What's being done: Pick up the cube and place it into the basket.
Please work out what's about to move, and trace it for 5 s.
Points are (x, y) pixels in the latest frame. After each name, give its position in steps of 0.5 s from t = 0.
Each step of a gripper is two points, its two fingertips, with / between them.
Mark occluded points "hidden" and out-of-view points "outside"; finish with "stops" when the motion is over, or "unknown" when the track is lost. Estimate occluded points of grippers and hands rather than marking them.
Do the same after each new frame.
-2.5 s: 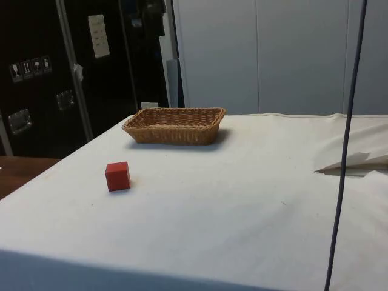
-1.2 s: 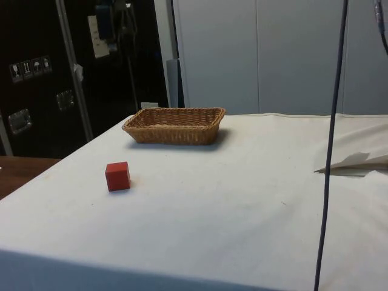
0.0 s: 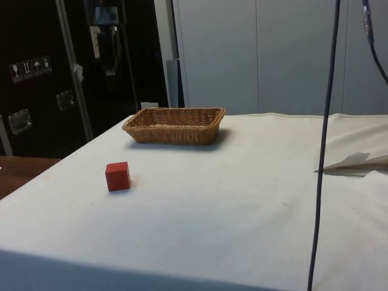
black two-finger gripper: (112, 88)/(117, 76) (109, 98)/(113, 84) (106, 107)/(109, 93) (103, 117)/(105, 102) (105, 132)/(106, 117) (107, 148)/(107, 133) (108, 158)/(109, 143) (110, 165)/(111, 149) (112, 172)/(113, 156) (115, 174)/(115, 158) (115, 173)/(116, 158)

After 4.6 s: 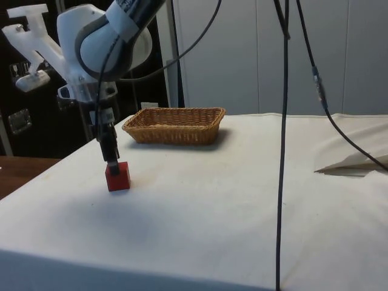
red cube: (118, 176) (118, 176) (118, 176) (118, 176) (118, 176) (119, 177) (115, 166) (109, 146) (105, 124) (103, 102) (105, 82)
black two-finger gripper: (115, 173)/(115, 158) (115, 173)/(116, 158) (117, 182)/(118, 167) (119, 189)/(119, 174) (119, 189)/(119, 175) (119, 189)/(119, 178) (116, 178)/(116, 169) (110, 158)/(110, 150) (106, 135)/(106, 128) (104, 113)/(106, 107) (105, 93)/(107, 89)

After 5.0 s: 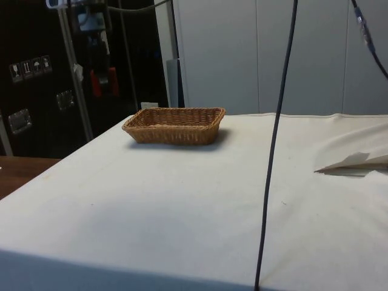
red cube: (105, 82) (109, 72) (109, 71) (115, 72) (123, 76) (130, 78) (134, 79) (138, 81) (142, 82) (147, 83) (156, 84)
black two-finger gripper: (105, 93)/(107, 89) (109, 82)/(112, 78) (108, 80)/(113, 77) (113, 82)/(120, 78) (121, 85)/(129, 82) (127, 87)/(135, 83) (131, 88)/(140, 84) (133, 89)/(144, 85) (137, 91)/(148, 87) (141, 93)/(153, 89) (152, 94)/(162, 90)

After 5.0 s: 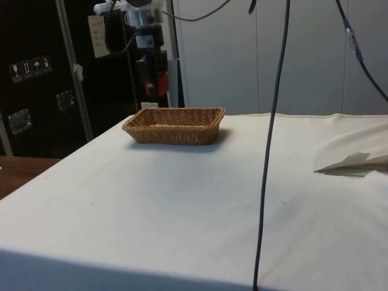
red cube: (156, 84) (167, 86) (171, 88) (173, 94) (174, 104) (175, 116) (176, 119) (177, 122) stops
black two-finger gripper: (152, 94)/(162, 90) (162, 96)/(173, 92) (167, 98)/(177, 93) (169, 103)/(179, 99) (170, 113)/(180, 109) (171, 124)/(181, 120) (170, 124)/(182, 118) (169, 124)/(182, 116) (167, 115)/(182, 108) (166, 99)/(180, 94) (163, 85)/(178, 81)

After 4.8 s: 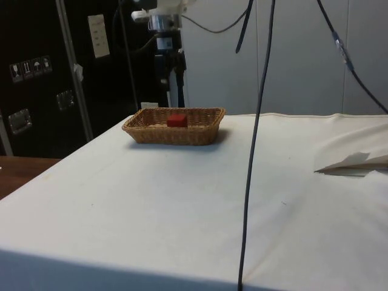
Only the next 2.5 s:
black two-finger gripper: (166, 90)/(180, 85) (160, 78)/(176, 75) (155, 66)/(171, 64) (150, 66)/(167, 64) (146, 66)/(163, 65) (142, 65)/(160, 65)

